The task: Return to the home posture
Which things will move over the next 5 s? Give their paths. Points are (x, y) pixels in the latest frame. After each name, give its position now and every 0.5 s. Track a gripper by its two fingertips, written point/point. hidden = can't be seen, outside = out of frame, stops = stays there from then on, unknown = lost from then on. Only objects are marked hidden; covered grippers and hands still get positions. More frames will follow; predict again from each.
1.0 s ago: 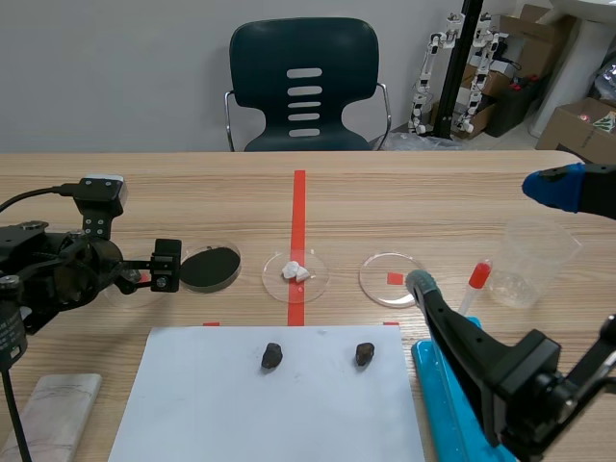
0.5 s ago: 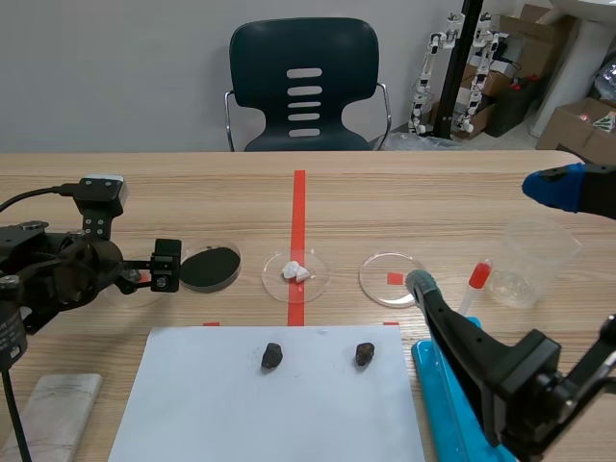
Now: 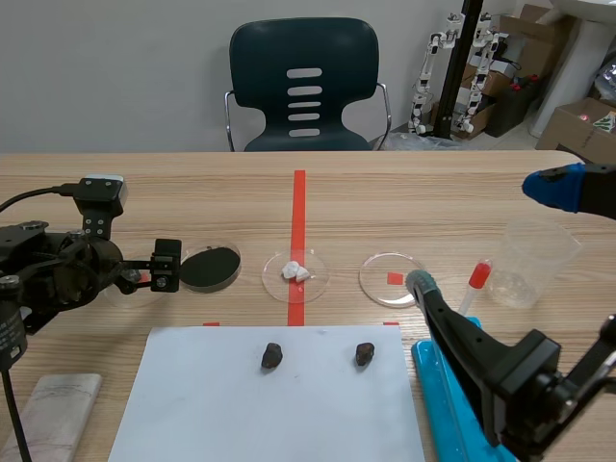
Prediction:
robot's left gripper: (97, 261)/(166, 263) (97, 261)/(166, 263) (97, 261)/(166, 263) (93, 260)/(162, 262) (90, 209)/(167, 226) (99, 191)/(196, 244) (92, 222)/(200, 304) (77, 214)/(190, 299) stops
robot's right gripper: (426, 279)/(536, 190) (426, 279)/(536, 190) (426, 279)/(536, 190) (426, 278)/(536, 189) (431, 269)/(543, 179) (461, 241)/(590, 178) (449, 269)/(569, 196) (448, 276)/(565, 199) stops

